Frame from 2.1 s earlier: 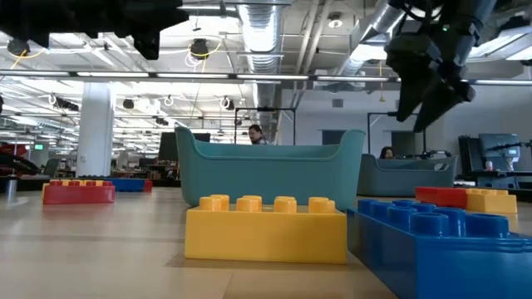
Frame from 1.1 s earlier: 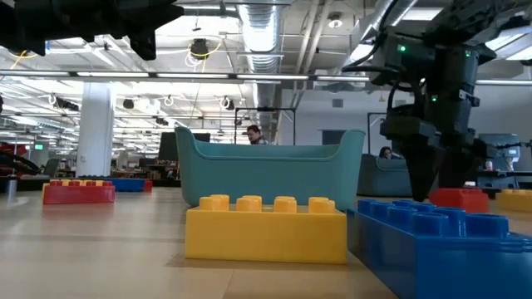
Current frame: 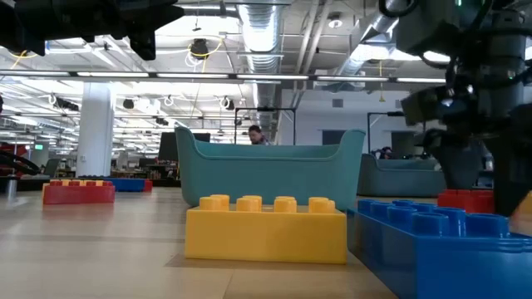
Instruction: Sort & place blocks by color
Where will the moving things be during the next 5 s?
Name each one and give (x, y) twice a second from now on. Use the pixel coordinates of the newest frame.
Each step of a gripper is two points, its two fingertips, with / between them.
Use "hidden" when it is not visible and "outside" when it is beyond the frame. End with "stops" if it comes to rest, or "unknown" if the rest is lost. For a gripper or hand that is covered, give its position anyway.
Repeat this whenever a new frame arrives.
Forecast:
red building block: (471, 202) (456, 184) (338, 87) (309, 97) hidden hidden hidden hidden hidden hidden hidden
robot's right gripper: (500, 219)/(457, 209) (456, 190)/(443, 188) (322, 75)/(322, 82) (298, 99)/(301, 110) (295, 59)/(299, 82) (299, 32)/(301, 59) (310, 29)/(313, 52) (286, 11)/(291, 37) (261, 23)/(270, 48) (259, 15)/(267, 41) (259, 15)/(267, 42)

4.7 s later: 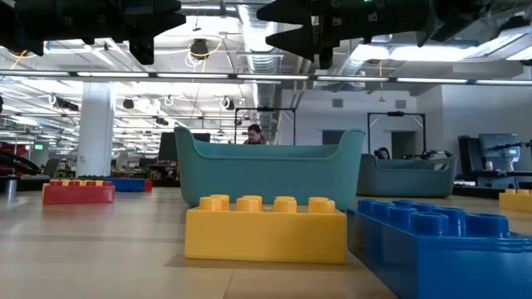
robot's right gripper: (259, 15)/(267, 41) (259, 15)/(267, 42) (259, 17)/(268, 44) (259, 20)/(268, 47) (259, 19)/(268, 46) (260, 31)/(269, 56) (272, 12)/(277, 41) (277, 12)/(282, 41) (277, 11)/(282, 41) (277, 15)/(282, 44) (277, 16)/(283, 45)

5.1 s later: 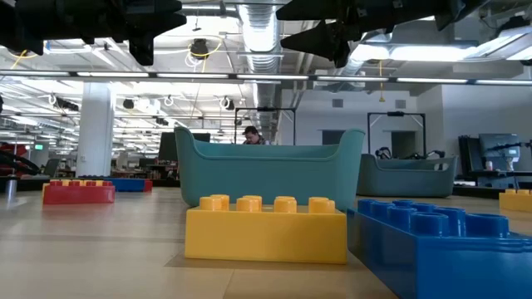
yellow building block: (524, 200) (524, 200) (524, 200) (524, 200) (530, 201) (508, 186) (395, 133) (312, 118) (290, 115) stops
robot's left gripper: (185, 17)/(181, 7) (184, 13)/(179, 2) outside outside outside (182, 3)/outside outside outside outside outside outside
robot's right gripper: (277, 16)/(283, 45) (307, 48)/(315, 75) (442, 124)/(467, 137) (512, 168)/outside (529, 210)/outside (521, 205)/outside (361, 117)/(370, 124) (297, 110)/(304, 117) (280, 111)/(287, 118) (278, 109)/(285, 117) (283, 116)/(292, 124)

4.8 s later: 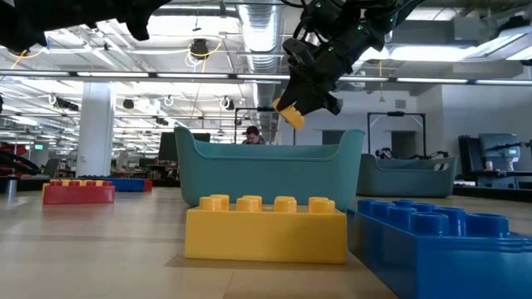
robot's right gripper: (278, 109)/(285, 117) (284, 116)/(296, 127) (282, 113)/(295, 125) (281, 112)/(294, 125) (281, 112)/(294, 125) (281, 112)/(294, 125) (288, 102)/(300, 115) (314, 78)/(322, 89) (308, 82)/(316, 92) stops

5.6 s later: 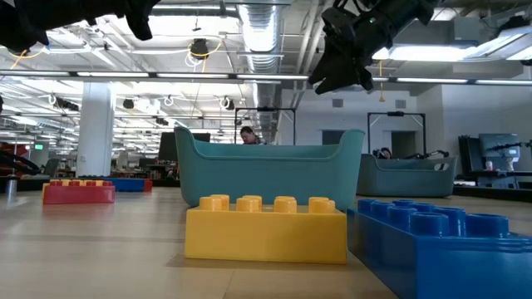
blue building block: (123, 184) (123, 184) (123, 184) (123, 184) (123, 184) (123, 184) (114, 184) (114, 184) (186, 112) (237, 60) (251, 51)
robot's left gripper: outside outside (185, 14)/(180, 0) (190, 35)/(188, 24) (145, 124)/(148, 122) (125, 172)/(133, 173) (122, 189)/(130, 188) (116, 187)/(119, 187) (189, 124)/(190, 122) (246, 58)/(246, 54) (257, 45)/(256, 40)
robot's right gripper: (309, 82)/(316, 92) (313, 62)/(318, 75) (335, 14)/(334, 29) (344, 15)/(342, 32) (333, 3)/(329, 22) outside/(329, 13) outside/(330, 15) outside/(329, 14) outside/(331, 12) (307, 55)/(310, 70) (273, 32)/(276, 61)

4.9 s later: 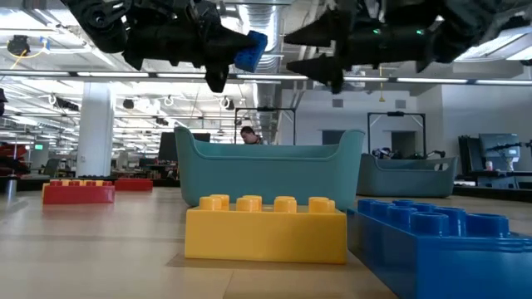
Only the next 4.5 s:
blue building block: (251, 51) (250, 50) (249, 51) (260, 55) (326, 98) hidden hidden hidden hidden hidden
robot's left gripper: (256, 48)/(255, 44) (256, 47)/(255, 42) (256, 49)/(255, 44) (254, 65)/(252, 50) (242, 60)/(239, 42) (232, 53)/(228, 39) (225, 48)/(221, 35) (224, 49)/(219, 35) (223, 25)/(214, 7) (223, 5)/outside
robot's right gripper: (283, 37)/(286, 65) (253, 26)/(258, 52) (254, 35)/(256, 44) (259, 38)/(260, 45) (322, 89)/(326, 91) (374, 133)/(380, 133) (374, 135)/(389, 138) (414, 120)/(433, 131) outside outside

